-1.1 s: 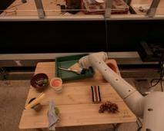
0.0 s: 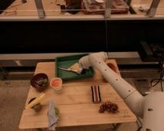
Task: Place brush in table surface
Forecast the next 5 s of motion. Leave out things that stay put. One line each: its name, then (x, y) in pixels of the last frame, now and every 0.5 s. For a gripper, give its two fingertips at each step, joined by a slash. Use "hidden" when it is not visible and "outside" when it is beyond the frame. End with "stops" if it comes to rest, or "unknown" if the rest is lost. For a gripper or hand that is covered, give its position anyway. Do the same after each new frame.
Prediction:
robot's right gripper: (81, 60)/(71, 68) (81, 60)/(71, 68) (81, 60)/(71, 68) (81, 58)/(71, 67) (77, 48)/(71, 60) (74, 52)/(70, 64) (73, 60)/(69, 72) (76, 58)/(70, 69) (75, 63)/(69, 73) (74, 66)/(70, 74) (72, 70)/(71, 72)

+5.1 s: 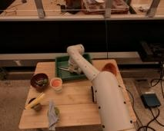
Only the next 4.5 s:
white dish brush with black grip: (74, 70) (74, 68) (75, 66) (76, 67) (76, 71) (76, 77) (78, 89) (80, 94) (81, 98) (82, 100)
robot's right gripper: (73, 70)/(72, 71) (75, 67)/(74, 69) (76, 61)/(75, 63) (76, 68)/(75, 70) (76, 69)/(75, 71) (77, 75)/(75, 78) (77, 87)/(75, 89) (81, 96)/(79, 97) (85, 97)/(75, 101) (86, 94)/(73, 102)

